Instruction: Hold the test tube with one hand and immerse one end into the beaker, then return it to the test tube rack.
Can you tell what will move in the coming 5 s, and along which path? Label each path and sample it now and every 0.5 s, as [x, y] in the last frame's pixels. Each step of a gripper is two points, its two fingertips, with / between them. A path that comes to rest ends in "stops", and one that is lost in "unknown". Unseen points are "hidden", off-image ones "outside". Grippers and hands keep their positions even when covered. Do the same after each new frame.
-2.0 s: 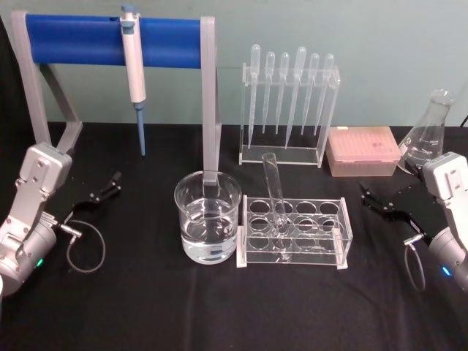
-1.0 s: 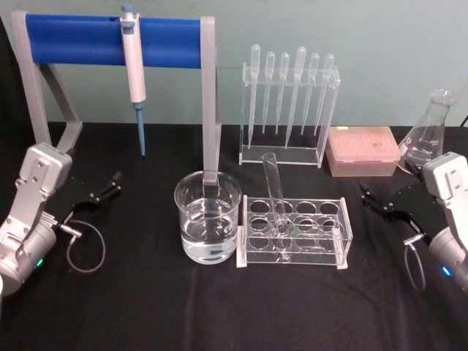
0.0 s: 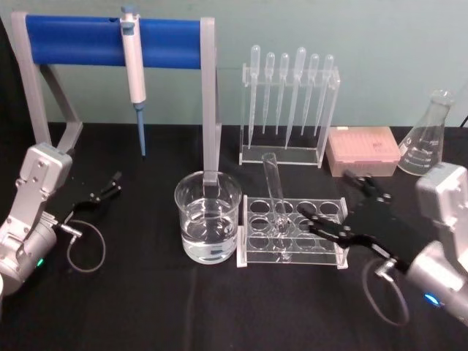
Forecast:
glass test tube: [278, 207] [278, 207] [278, 207] [279, 196] [282, 177] [284, 158] stops
robot's right gripper: [310, 211]/[349, 179] [260, 205]/[291, 171] [253, 201]/[279, 172] [259, 196]/[272, 181] [265, 175]/[272, 168] [271, 139]/[280, 131] stops

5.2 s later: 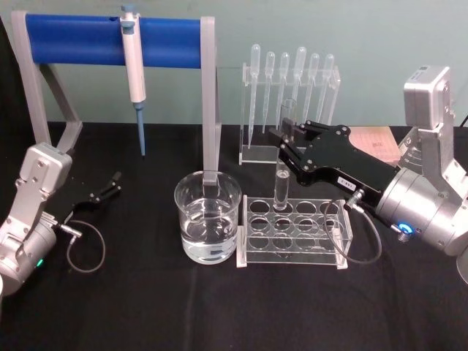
glass test tube: [284, 155] [284, 155] [284, 155] [279, 150] [241, 131] [215, 136] [212, 162] [208, 188] [208, 193] stops
robot's right gripper: [273, 138]/[282, 130] [273, 138]/[282, 130] [273, 138]/[282, 130] [273, 138]/[282, 130] [230, 103]/[238, 95] [193, 127]/[201, 119] [195, 173]/[202, 165] stops

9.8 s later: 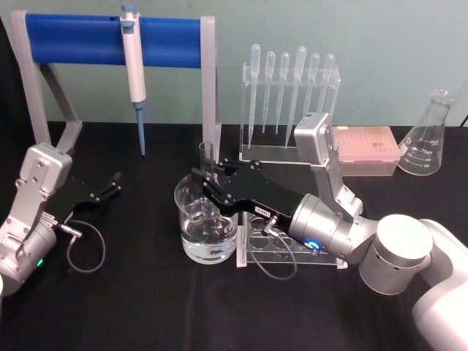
glass test tube: [208, 193] [208, 193] [208, 193] [208, 193] [208, 193] [208, 193] [208, 193] [208, 193] [208, 193] [208, 193] [235, 170]
robot's right gripper: [196, 176]/[203, 168] [196, 176]/[203, 169] [196, 176]/[203, 169] [196, 176]/[203, 168] [196, 176]/[203, 169] [196, 176]/[203, 168] [196, 176]/[203, 169] [196, 176]/[203, 169] [196, 176]/[203, 168] [196, 176]/[203, 168] [195, 158]/[202, 150]

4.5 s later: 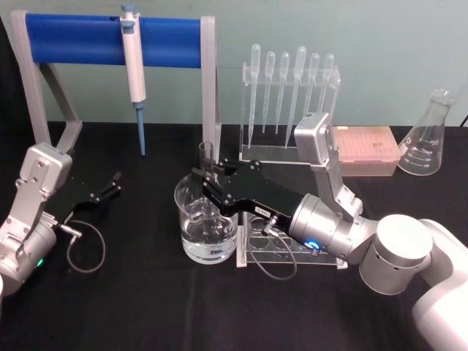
glass test tube: [208, 193] [235, 170] [262, 147] [285, 148] [292, 174] [286, 188] [282, 196] [279, 202] [275, 208] stops
robot's right gripper: [196, 176]/[203, 168] [195, 158]/[202, 150] [221, 100]/[229, 90] [283, 135]/[292, 127] [284, 159]/[292, 151] [275, 172]/[283, 164] [272, 183]/[279, 175] [266, 198]/[275, 187] [277, 234]/[302, 207] [346, 214]/[386, 190] [369, 196]/[415, 180]

